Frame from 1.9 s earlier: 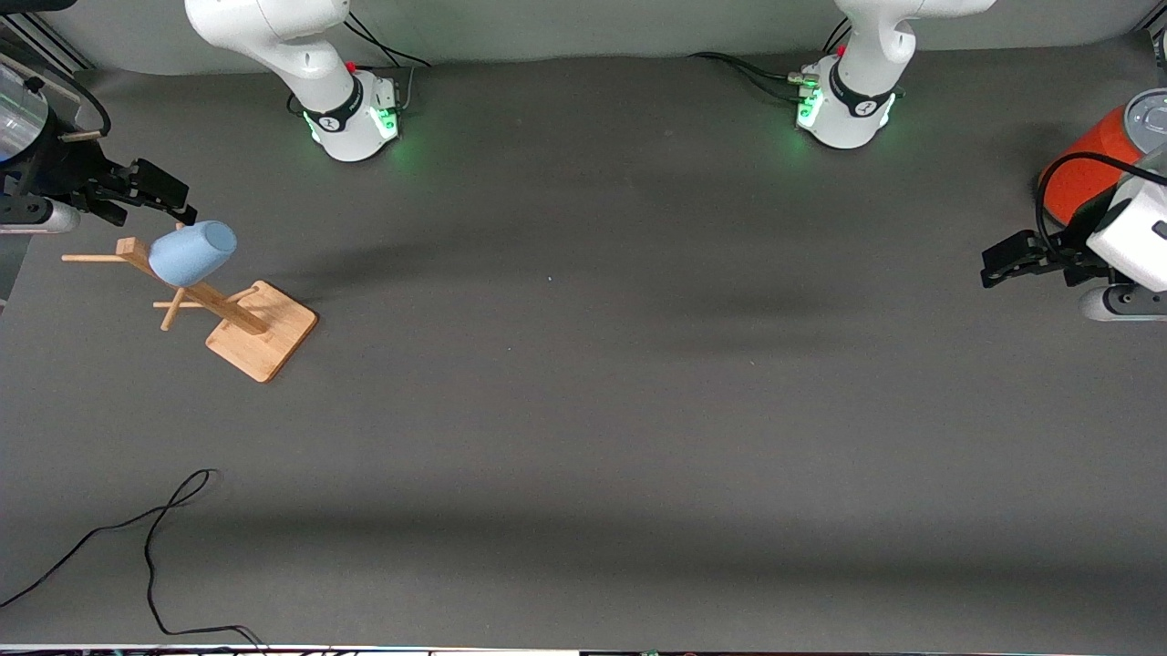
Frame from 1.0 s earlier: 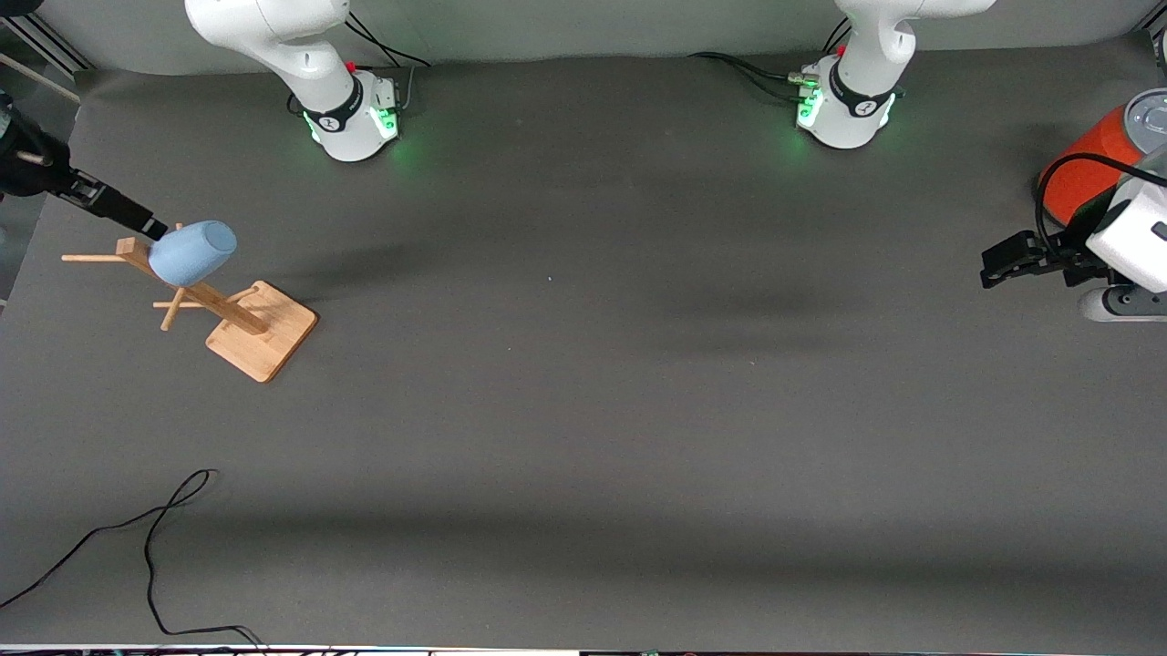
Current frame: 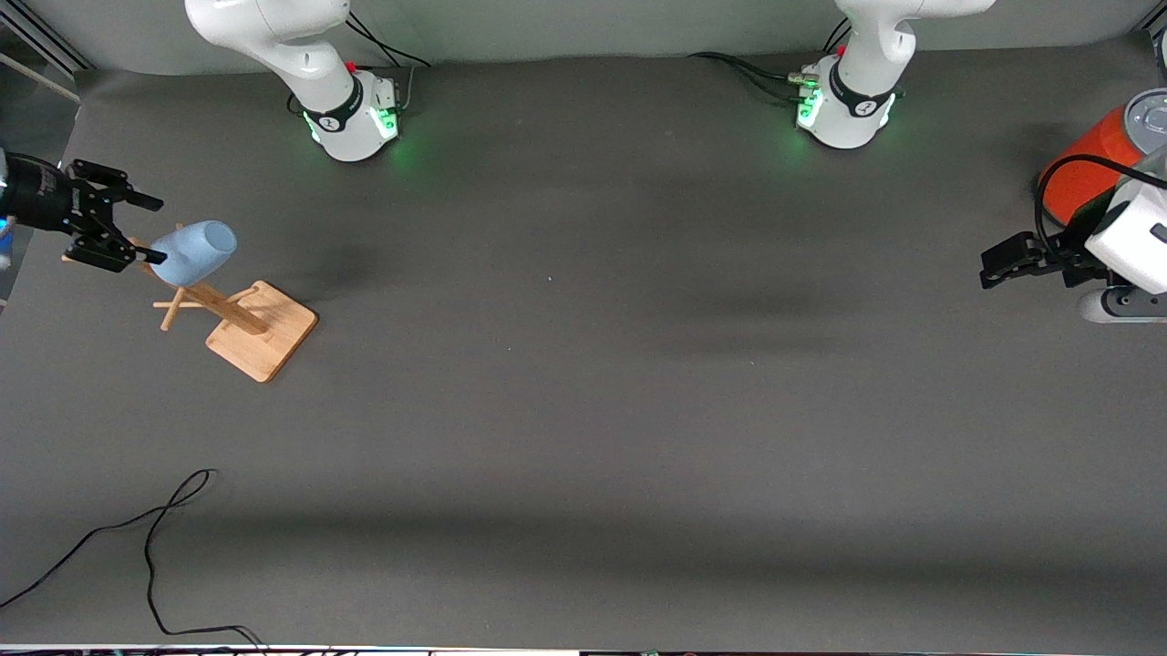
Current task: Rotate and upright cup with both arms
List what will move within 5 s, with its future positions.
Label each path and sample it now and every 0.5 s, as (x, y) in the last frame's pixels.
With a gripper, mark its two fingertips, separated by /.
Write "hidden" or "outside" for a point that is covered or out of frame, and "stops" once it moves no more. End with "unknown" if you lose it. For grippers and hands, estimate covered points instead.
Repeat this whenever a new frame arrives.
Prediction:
light blue cup: (192, 251) (192, 251) (192, 251) (193, 247) (217, 242) (309, 238) (459, 250) (566, 267) (592, 284) (601, 277) (605, 272)
robot's right gripper: (163, 208)/(166, 258) (192, 225)/(195, 274) (202, 234)/(205, 275) (202, 234)/(206, 275) (214, 227)/(216, 270) (298, 222)/(302, 270) (449, 236)/(455, 283) (560, 251)/(565, 291) (586, 266)/(588, 302) (598, 262)/(600, 298) (612, 242)/(617, 284)

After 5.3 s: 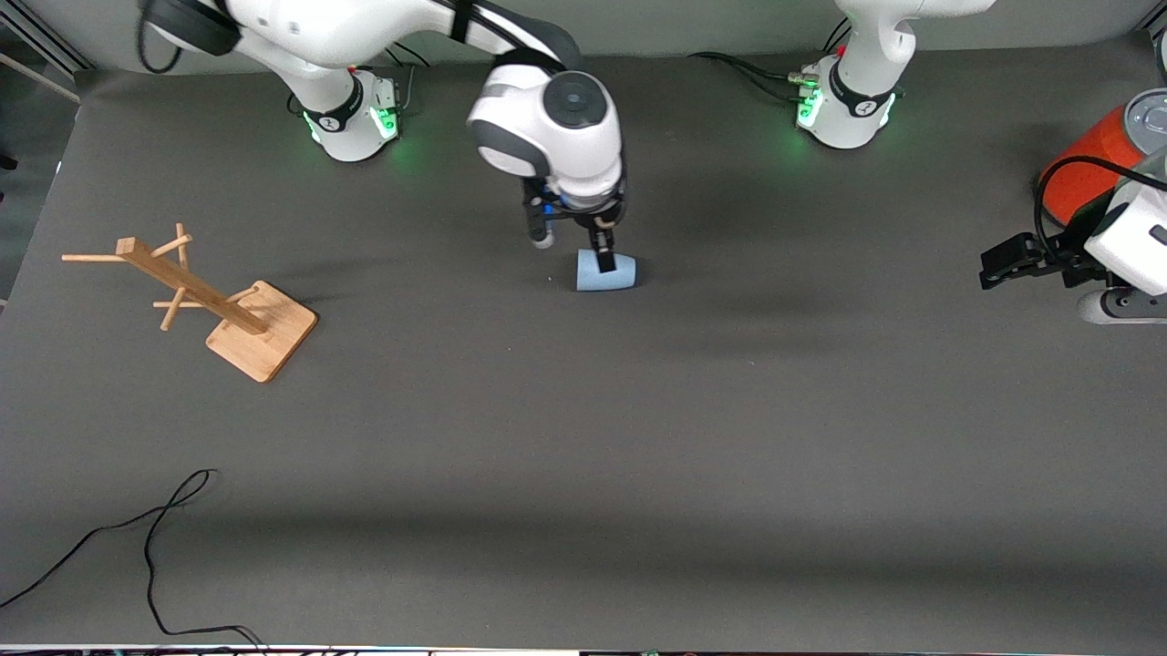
robot's left gripper: (986, 282)/(1063, 281) (982, 277)/(1058, 276) (894, 245)/(967, 247) (741, 229)/(812, 223) (607, 246)/(668, 230) (559, 255)/(608, 240) (566, 264)/(608, 249) (579, 277)/(618, 260) (577, 273)/(615, 255) (586, 274)/(623, 256) (607, 270)/(622, 262)
robot's right gripper: (598, 218)/(606, 265) (498, 255)/(515, 311) (338, 312)/(369, 365) (198, 296)/(248, 326) (183, 291)/(237, 307) (156, 288)/(210, 301) (159, 284)/(217, 293) (134, 286)/(198, 289) (118, 300)/(187, 304) (134, 303)/(204, 304) (144, 302)/(214, 302)

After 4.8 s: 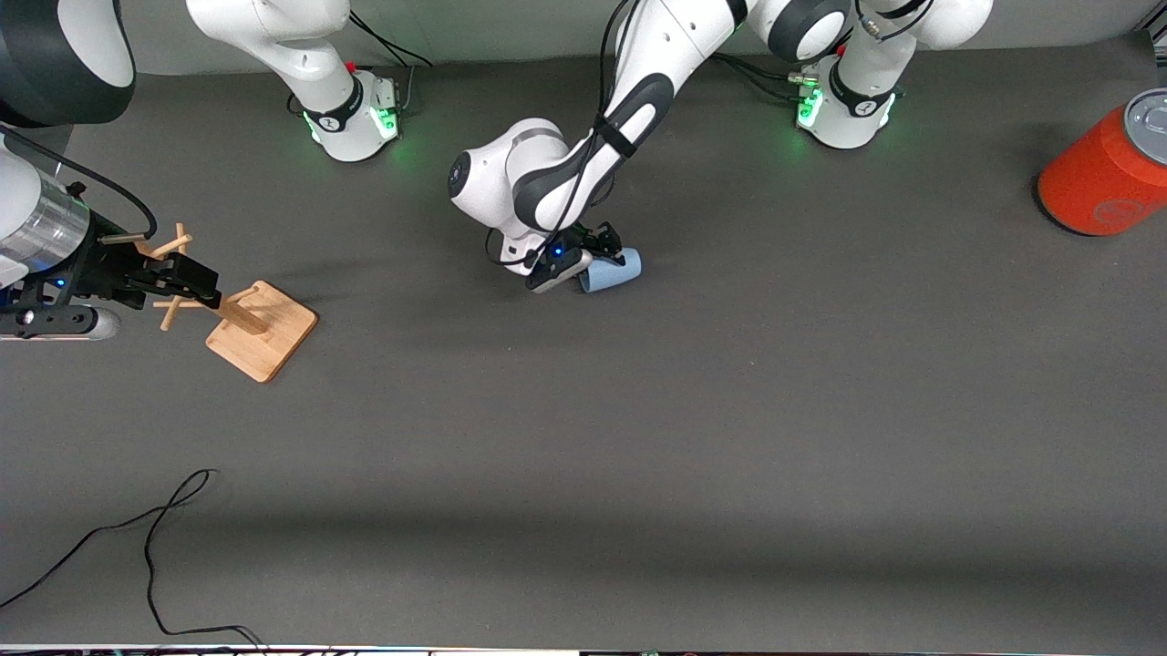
light blue cup: (611, 270) (623, 279) (635, 289) stops
robot's left gripper: (600, 272)/(623, 260) (610, 268)/(617, 263) (629, 287)/(631, 286) (670, 303)/(673, 302) (663, 296)/(666, 296) (656, 301)/(658, 301) (638, 304)/(673, 301) (643, 274)/(698, 267) (825, 240)/(891, 234) (944, 262)/(1014, 258) (982, 261)/(1060, 262)
robot's right gripper: (145, 302)/(215, 302) (143, 303)/(213, 303) (140, 309)/(210, 309) (138, 314)/(208, 314) stops

